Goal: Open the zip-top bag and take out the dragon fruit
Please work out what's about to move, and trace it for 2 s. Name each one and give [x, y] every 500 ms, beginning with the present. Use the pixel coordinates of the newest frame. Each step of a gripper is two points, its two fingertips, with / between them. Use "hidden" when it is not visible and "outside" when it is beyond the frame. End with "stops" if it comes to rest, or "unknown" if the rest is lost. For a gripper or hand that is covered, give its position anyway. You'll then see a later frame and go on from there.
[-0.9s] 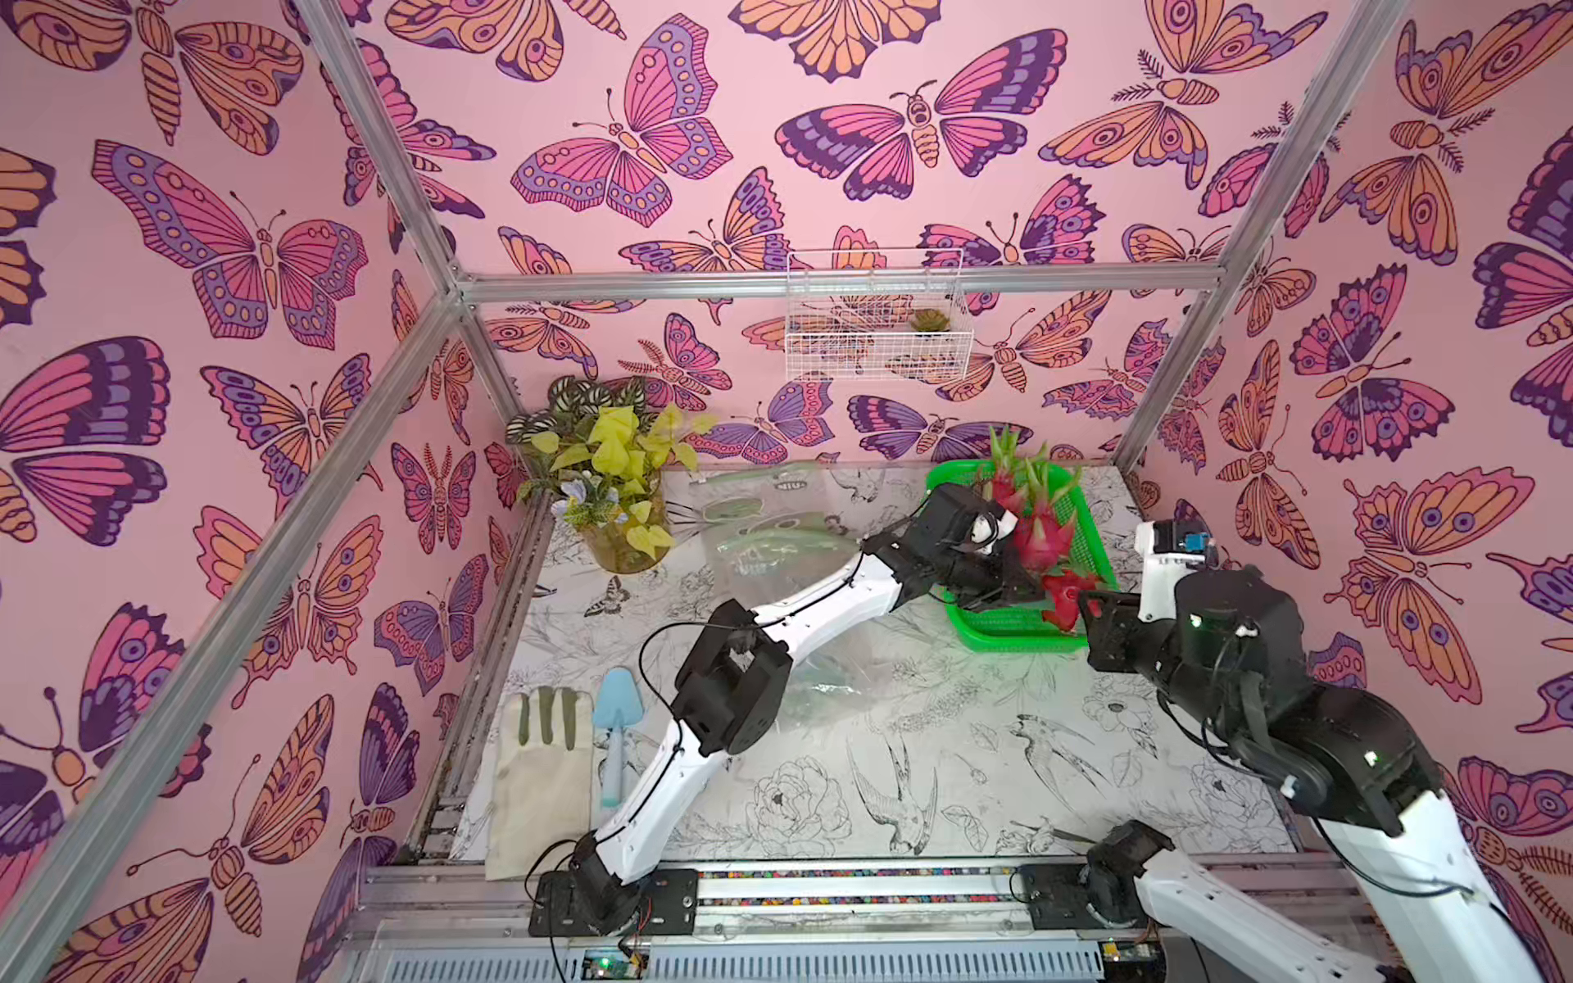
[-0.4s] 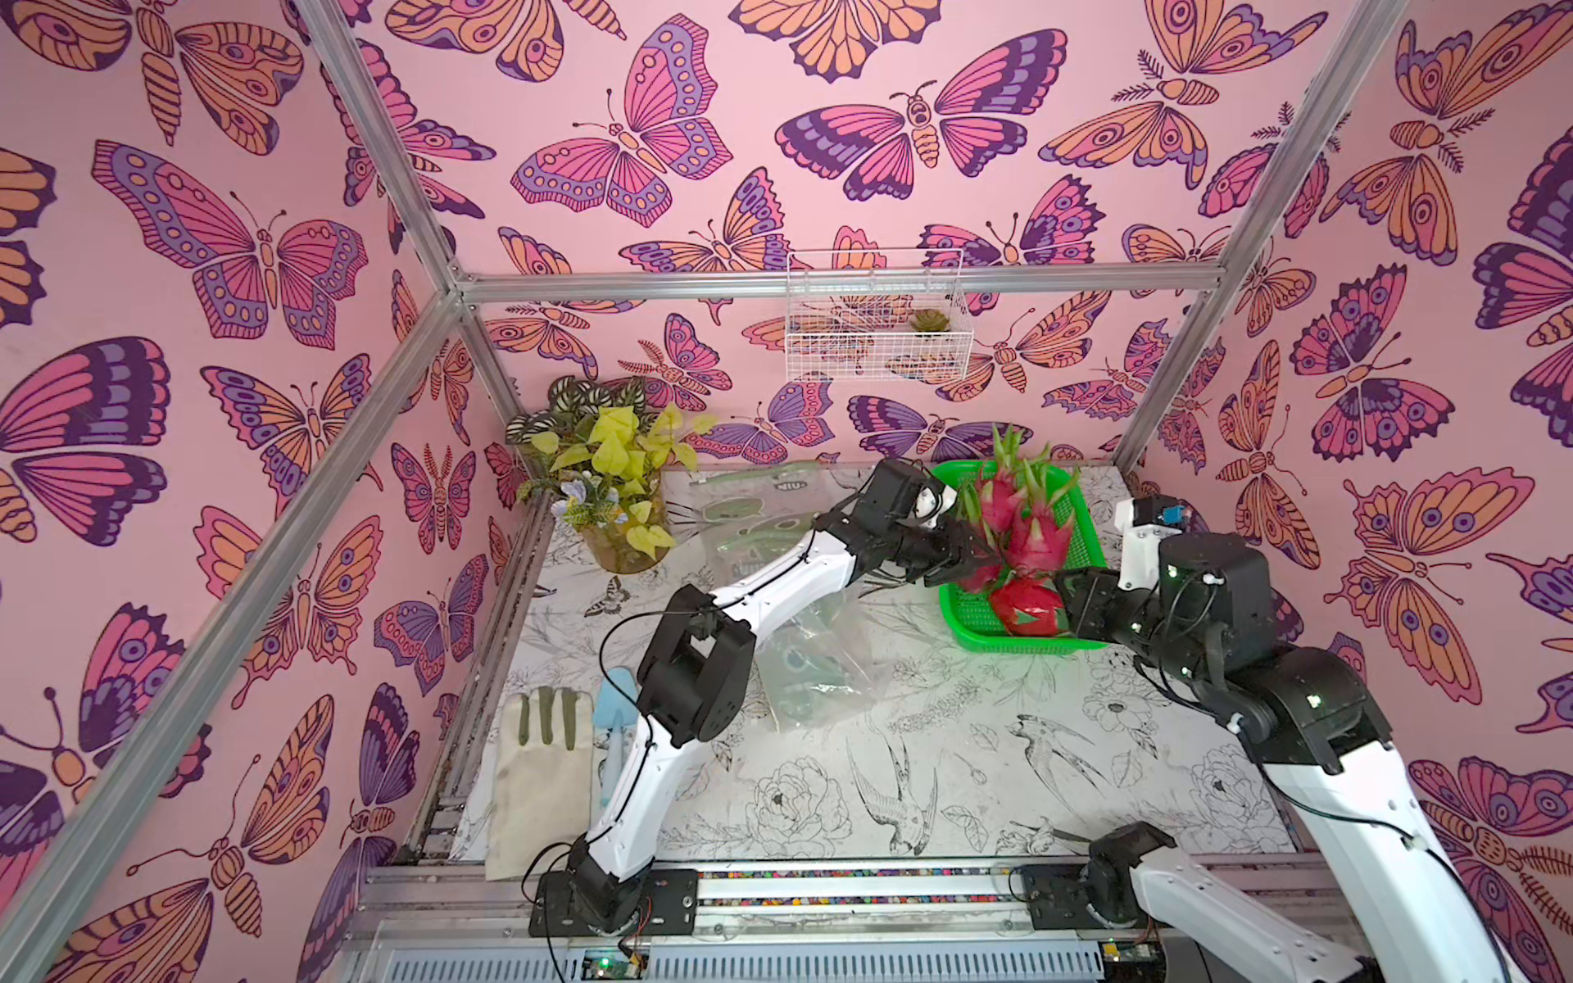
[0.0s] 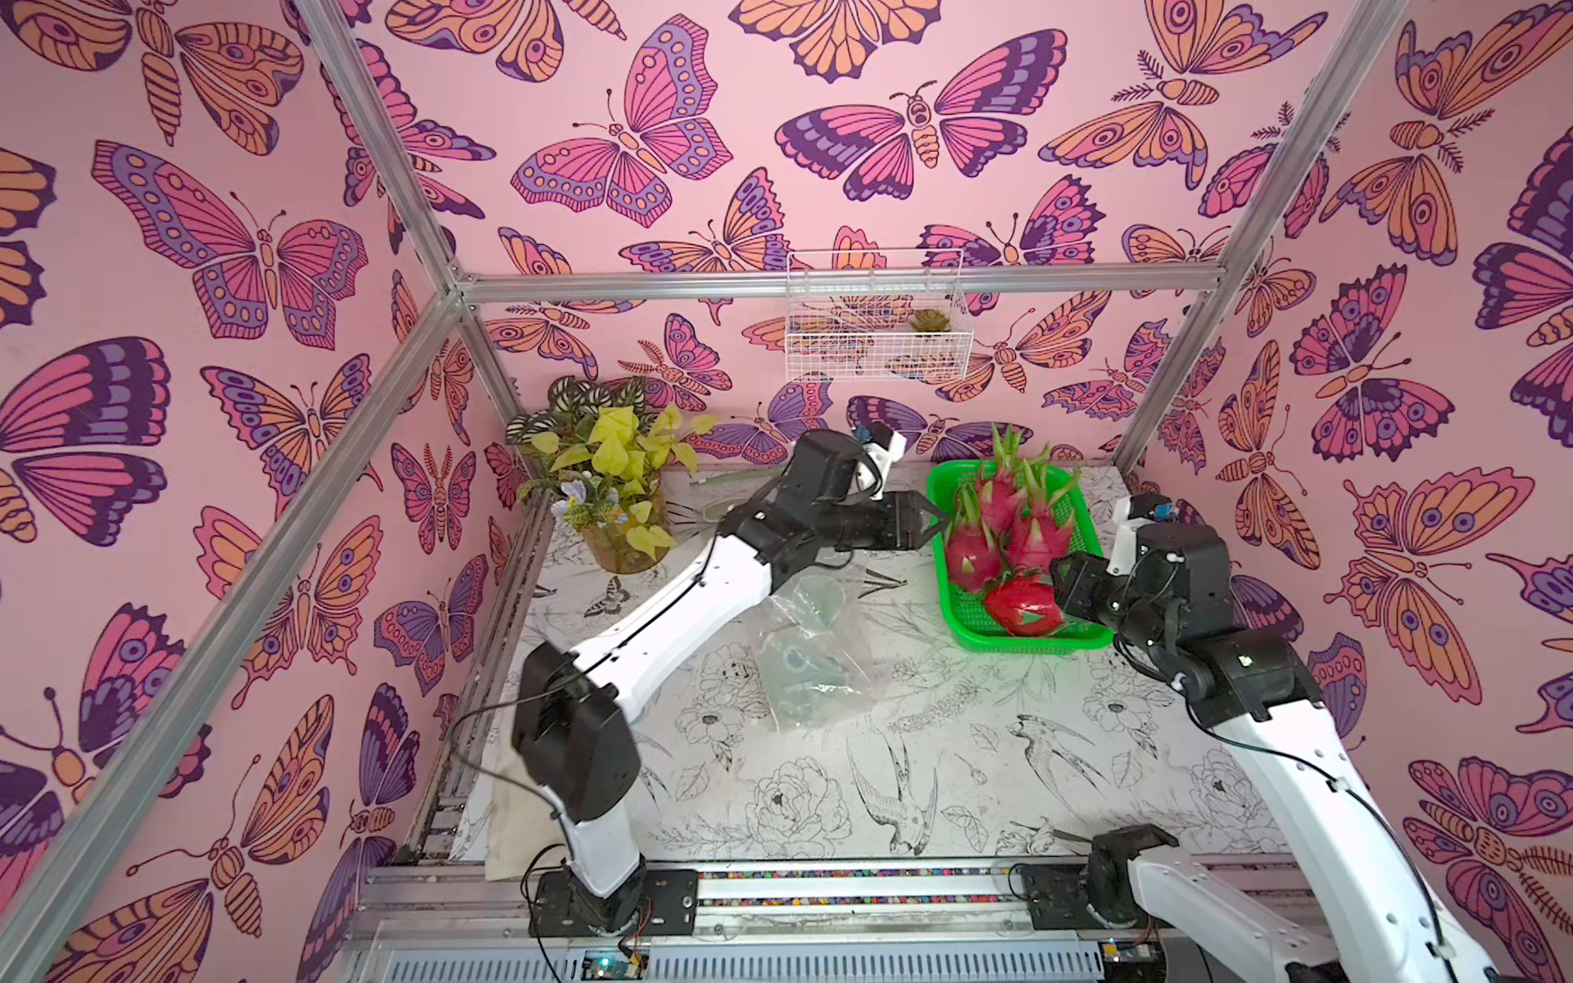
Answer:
robot's left gripper: [919, 522]/[949, 521] [662, 556]/[724, 558] [560, 616]/[627, 600] [591, 589]/[654, 581] [601, 616]/[663, 610]
robot's right gripper: [1052, 562]/[1080, 572] [1055, 559]/[1117, 578] [1059, 575]/[1121, 592] [1052, 565]/[1114, 578] [1036, 578]/[1096, 584]

